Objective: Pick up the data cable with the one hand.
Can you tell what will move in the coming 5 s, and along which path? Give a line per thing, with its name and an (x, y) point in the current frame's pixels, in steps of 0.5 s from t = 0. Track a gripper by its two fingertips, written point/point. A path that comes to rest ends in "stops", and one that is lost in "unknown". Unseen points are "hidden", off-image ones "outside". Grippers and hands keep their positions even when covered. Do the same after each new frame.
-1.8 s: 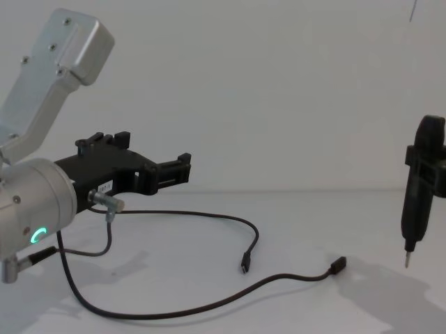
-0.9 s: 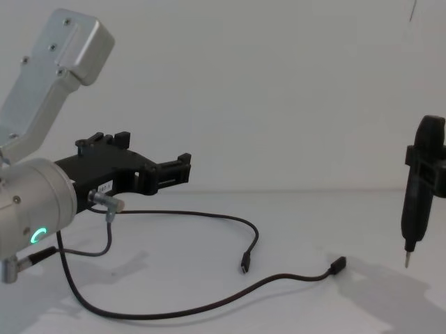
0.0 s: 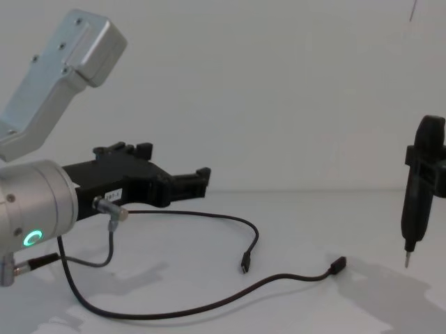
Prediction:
black data cable: (183, 268) (183, 268) (183, 268) (183, 268) (183, 268) (182, 267) (180, 263) (179, 252) (178, 240) (177, 232) (176, 226)
black voltage tester pen: (422, 184) (422, 184) (422, 184) (422, 184) (422, 184) (422, 184) (421, 175) (419, 132) (416, 88) (407, 66) (394, 58)
left gripper: (205, 178)/(146, 151) (230, 221)/(176, 189) (260, 257)/(207, 223) (283, 283)/(232, 250) (295, 291)/(246, 262) (290, 286)/(260, 268) (282, 275)/(271, 267) (278, 250)/(269, 243) (275, 224)/(266, 218) (272, 207)/(264, 202) (269, 196)/(263, 191)
right gripper: (413, 157)/(428, 154) (413, 157)/(428, 154) (413, 157)/(428, 154) (413, 157)/(428, 154) (413, 157)/(428, 154) (413, 157)/(428, 154) (413, 148)/(428, 146) (414, 103)/(428, 104) (414, 57)/(427, 61) (407, 34)/(419, 40) (395, 26)/(407, 33)

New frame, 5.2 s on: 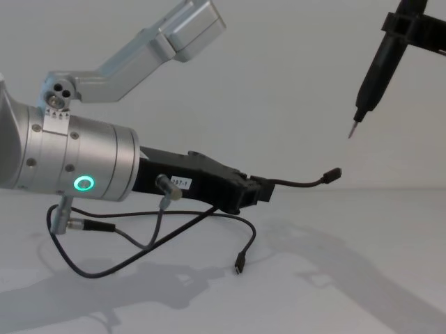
black voltage tester pen: (389, 54) (378, 61) (371, 69) (370, 75) (371, 79) (371, 83) (371, 87) (373, 90) (374, 91) stops
right gripper: (390, 23)/(401, 30) (377, 31)/(389, 37) (369, 38)/(381, 44) (367, 45)/(379, 50) (368, 50)/(380, 55) (368, 54)/(380, 59) (368, 57)/(380, 62) (370, 61)/(382, 65) (371, 62)/(383, 67) stops

